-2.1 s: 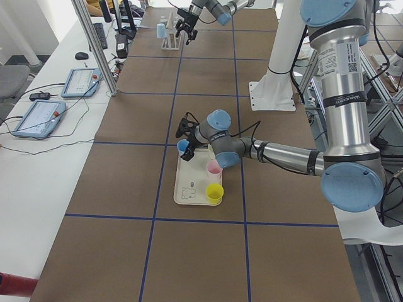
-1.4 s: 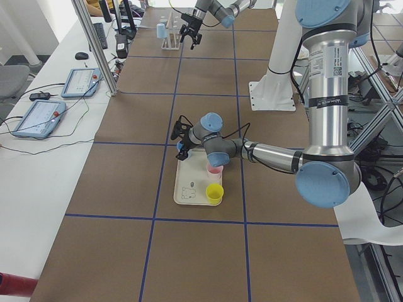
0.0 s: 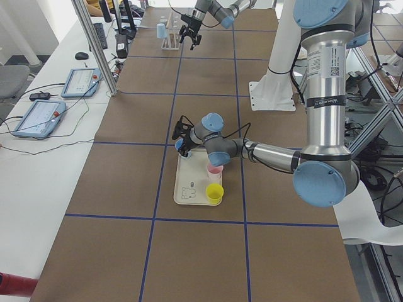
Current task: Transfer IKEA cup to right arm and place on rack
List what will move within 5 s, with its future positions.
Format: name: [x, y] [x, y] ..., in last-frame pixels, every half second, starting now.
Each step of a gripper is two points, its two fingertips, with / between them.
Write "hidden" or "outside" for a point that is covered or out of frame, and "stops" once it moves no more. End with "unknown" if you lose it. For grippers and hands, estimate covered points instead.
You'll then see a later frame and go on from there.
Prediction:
light blue cup: [183, 148] [183, 136] [187, 110] [194, 77] [202, 68] [207, 63] [208, 63] [208, 64] [207, 63] [207, 63] [195, 58]
robot's left gripper: [180, 151]/[180, 150] [180, 144]/[180, 144] [182, 116]/[182, 116] [187, 83]/[187, 83] [199, 70]/[199, 70] [209, 70]/[209, 70] [208, 70]/[208, 70] [207, 73]/[207, 72] [207, 73]/[207, 72] [205, 75]/[206, 65] [198, 89]/[200, 73]
robot's right gripper: [190, 53]/[180, 47] [190, 54]/[180, 47] [194, 60]/[183, 55] [207, 69]/[194, 66] [216, 72]/[202, 69] [217, 72]/[203, 69] [217, 72]/[203, 69] [217, 72]/[204, 69] [215, 73]/[205, 71] [214, 72]/[204, 70] [204, 71]/[194, 68]

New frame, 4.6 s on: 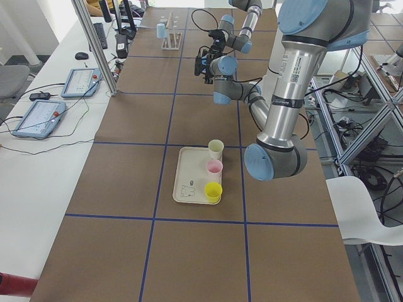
light blue cup: [207, 63] [193, 57] [180, 50] [171, 29] [165, 8] [162, 4] [160, 2] [160, 5] [160, 8] [161, 11] [161, 13]
robot's left gripper: [205, 76]/[206, 65] [197, 91]/[200, 76] [188, 112]/[196, 99] [180, 130]/[191, 119] [184, 133]/[195, 119] [187, 128]/[195, 113] stops
robot's right gripper: [214, 72]/[204, 70] [201, 70]/[192, 67] [184, 60]/[176, 55] [173, 37]/[165, 31] [168, 7]/[160, 3] outside [161, 2]/[154, 2] [161, 8]/[155, 9] [162, 9]/[156, 10] [162, 10]/[156, 12] [162, 12]/[156, 14]

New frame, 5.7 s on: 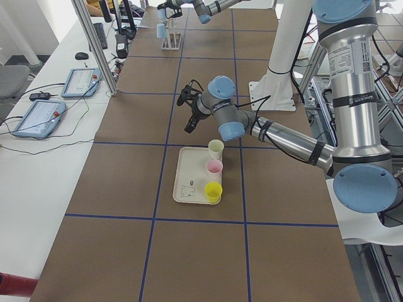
robot's left gripper: [187, 129]/[195, 114] [187, 129]/[195, 114] [187, 129]/[195, 114] [187, 129]/[195, 114] [187, 129]/[195, 114] [187, 129]/[195, 113] [186, 130]/[195, 115] [188, 150]/[196, 134] [194, 171]/[202, 156] [200, 177]/[208, 162] [204, 177]/[212, 163]
robot's right gripper: [163, 13]/[157, 14] [163, 14]/[157, 15] [163, 14]/[157, 16] [163, 14]/[157, 16] [165, 13]/[157, 16] [163, 14]/[155, 15] [168, 20]/[158, 16] [181, 28]/[171, 20] [192, 38]/[181, 31] [198, 41]/[187, 36] [199, 41]/[189, 36]

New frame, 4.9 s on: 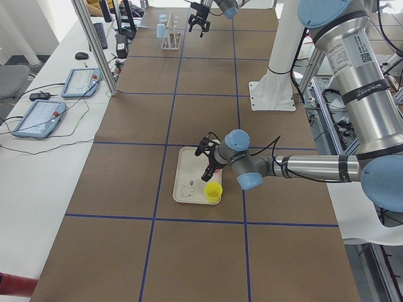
pink cup: [214, 169] [214, 169] [214, 168] [213, 165] [210, 147] [206, 116] [202, 85] [205, 71] [207, 60] stops
robot's left gripper: [203, 178]/[211, 163] [207, 175]/[213, 164] [210, 173]/[213, 168] [211, 170]/[211, 169] [203, 160]/[203, 160] [200, 132]/[200, 131] [200, 95]/[200, 95] [207, 73]/[207, 72] [209, 66]/[209, 66] stops
robot's right gripper: [199, 41]/[189, 37] [200, 41]/[190, 37] [200, 42]/[190, 37] [200, 42]/[190, 37] [201, 44]/[190, 40] [207, 52]/[194, 50] [211, 62]/[197, 59] [213, 69]/[199, 66] [215, 70]/[200, 67] [219, 69]/[204, 67] [220, 69]/[205, 66]

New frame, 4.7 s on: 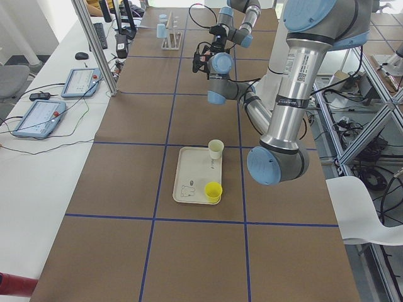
pink cup: [207, 60] [210, 61] [210, 61] [211, 61] [211, 61] [211, 61] [211, 61] [210, 61] [207, 60] [197, 51] [185, 39]
robot's left gripper: [208, 67]/[209, 67] [212, 69]/[212, 68] [212, 69]/[212, 69] [212, 69]/[212, 69] [212, 70]/[212, 70] [213, 70]/[213, 70] [214, 70]/[214, 69] [213, 73]/[214, 64] [206, 84]/[209, 67] [198, 106]/[204, 90] [190, 135]/[201, 120]
robot's right gripper: [220, 69]/[205, 67] [220, 68]/[205, 66] [220, 68]/[205, 66] [219, 69]/[205, 66] [219, 69]/[205, 67] [219, 69]/[205, 67] [218, 69]/[206, 67] [217, 69]/[206, 68] [214, 68]/[203, 66] [200, 63]/[191, 59] [189, 50]/[181, 44]

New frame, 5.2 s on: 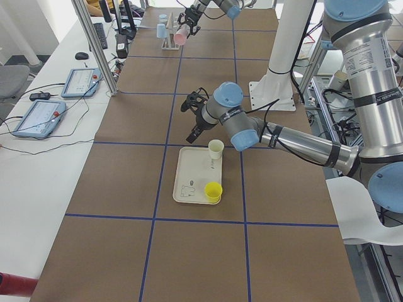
pink cup: [181, 35] [181, 15] [180, 1] [178, 3] [178, 5] [178, 9] [177, 11] [177, 12] [176, 13] [176, 18] [176, 23]
robot's right gripper: [186, 43]/[178, 36] [182, 13]/[174, 9] outside [180, 2]/[173, 2] [178, 7]/[171, 7] [178, 10]/[171, 10] [178, 12]/[171, 12] [178, 13]/[171, 14] [178, 14]/[171, 15] [178, 14]/[170, 15] [175, 16]/[166, 15]

